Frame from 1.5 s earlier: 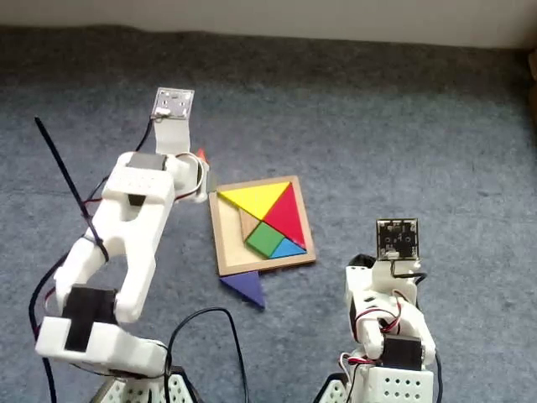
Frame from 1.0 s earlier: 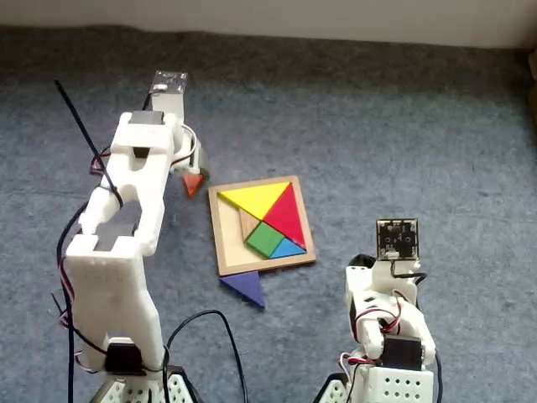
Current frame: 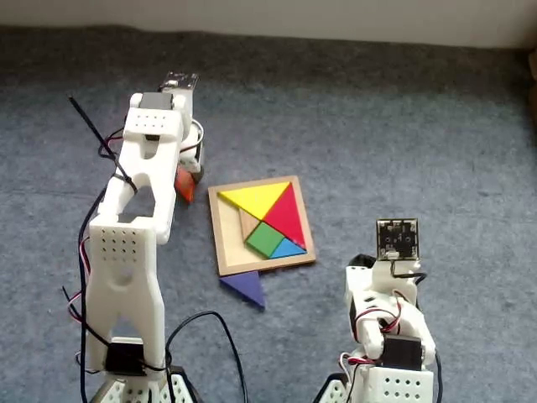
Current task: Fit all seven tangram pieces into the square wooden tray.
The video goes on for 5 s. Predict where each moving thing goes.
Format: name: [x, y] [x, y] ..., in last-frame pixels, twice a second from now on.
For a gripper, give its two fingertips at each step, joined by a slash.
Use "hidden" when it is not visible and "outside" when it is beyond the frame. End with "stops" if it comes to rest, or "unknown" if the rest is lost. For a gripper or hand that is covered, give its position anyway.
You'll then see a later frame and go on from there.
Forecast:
orange parallelogram piece: [185, 181] [197, 190] [210, 200] [220, 210] [231, 218] [231, 218] [231, 218] [231, 218] [231, 218] [232, 210] [232, 205]
left gripper: [174, 180]/[196, 182] [187, 189]/[210, 192] [200, 198]/[223, 202] [205, 201]/[229, 206] [210, 201]/[236, 206] [218, 223]/[240, 230] [227, 246]/[245, 254] [232, 259]/[247, 269] [220, 239]/[233, 247] [212, 224]/[225, 230] [229, 237]/[242, 244]

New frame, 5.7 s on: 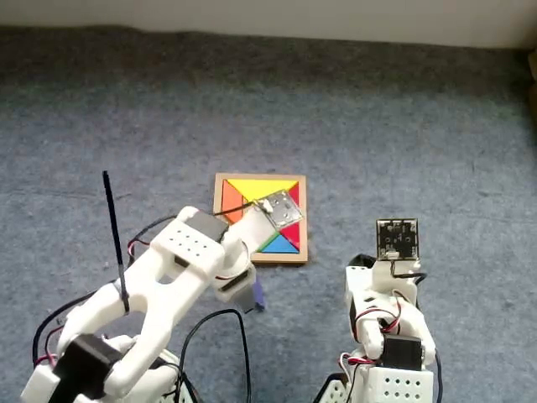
purple triangle piece: [247, 285] [259, 275] [267, 269] [267, 269] [260, 273] [244, 281] stops
left gripper: [233, 302]/[247, 312] [236, 277]/[249, 286] [245, 264]/[258, 271] [263, 269]/[276, 276] [264, 269]/[277, 276] [253, 266]/[264, 273] [213, 237]/[226, 242] [137, 234]/[149, 236] [121, 255]/[133, 255] stops
right gripper: [357, 257]/[363, 255] [357, 257]/[363, 255] [357, 257]/[363, 255] [357, 257]/[363, 255] [357, 257]/[363, 255] [357, 257]/[363, 255] [357, 257]/[363, 255] [359, 255]/[366, 254] [363, 252]/[370, 249] [327, 266]/[335, 261] [292, 281]/[300, 273]

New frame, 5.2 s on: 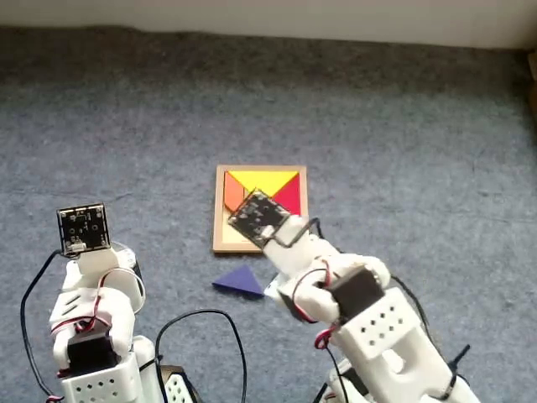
left gripper: [121, 258]/[133, 258] [119, 258]/[131, 258] [109, 260]/[120, 259] [102, 260]/[114, 259] stops
right gripper: [278, 287]/[286, 278] [252, 299]/[265, 279] [238, 300]/[252, 273] [234, 297]/[247, 267] [235, 290]/[246, 262] [236, 284]/[248, 259] [238, 286]/[252, 261] [240, 290]/[256, 266] [234, 289]/[250, 265] [227, 297]/[242, 269] [226, 297]/[240, 269]

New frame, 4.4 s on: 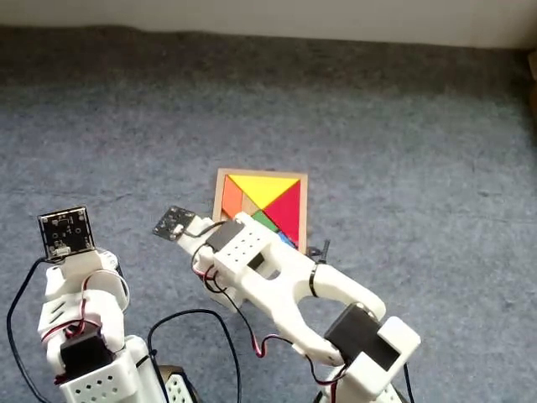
right gripper: [227, 296]/[243, 269] [226, 297]/[240, 269] [227, 296]/[238, 271] [228, 290]/[240, 266] [235, 276]/[248, 253] [240, 244]/[256, 222] [241, 243]/[258, 221] [241, 241]/[260, 221] [241, 240]/[262, 221] [240, 242]/[261, 222] [237, 241]/[257, 221]

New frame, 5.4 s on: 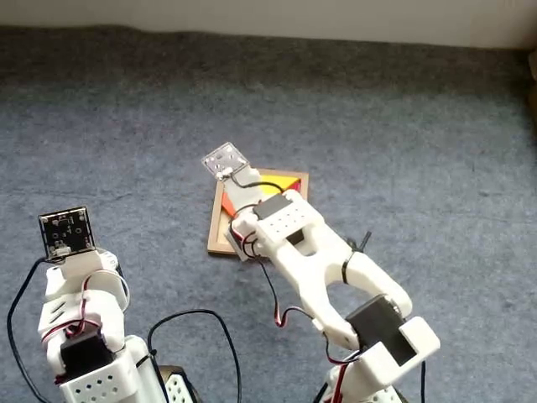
right gripper: [236, 241]/[256, 221] [230, 246]/[248, 224] [230, 246]/[248, 224] [229, 244]/[247, 222] [227, 244]/[245, 222] [223, 247]/[242, 223] [221, 260]/[240, 233] [224, 257]/[244, 231] [226, 245]/[247, 220] [220, 249]/[242, 226] [214, 253]/[238, 232]

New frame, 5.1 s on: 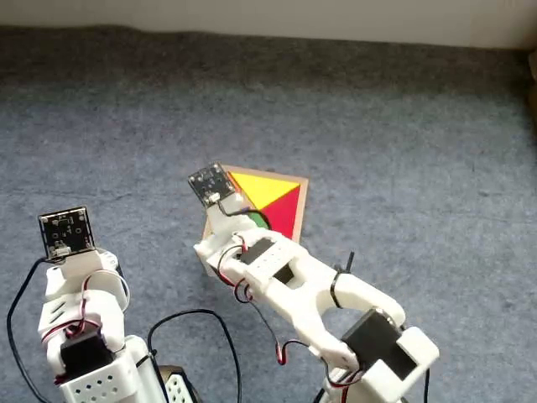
purple triangle piece: hidden hidden [240, 230] [237, 230] [225, 230] stops
left gripper: [102, 260]/[114, 259] [102, 260]/[114, 259] [102, 260]/[114, 259] [103, 260]/[115, 260] [104, 260]/[116, 260] [104, 260]/[116, 260] [112, 259]/[123, 260] [131, 257]/[143, 259] [145, 257]/[157, 259] [151, 260]/[163, 262] [156, 262]/[168, 264]
right gripper: [212, 254]/[237, 233] [219, 251]/[243, 232] [243, 231]/[268, 216] [247, 233]/[271, 218] [241, 240]/[265, 225] [237, 242]/[259, 227] [248, 237]/[267, 225] [290, 216]/[301, 211] [318, 207]/[324, 207] [326, 218]/[331, 218] [331, 227]/[337, 226]

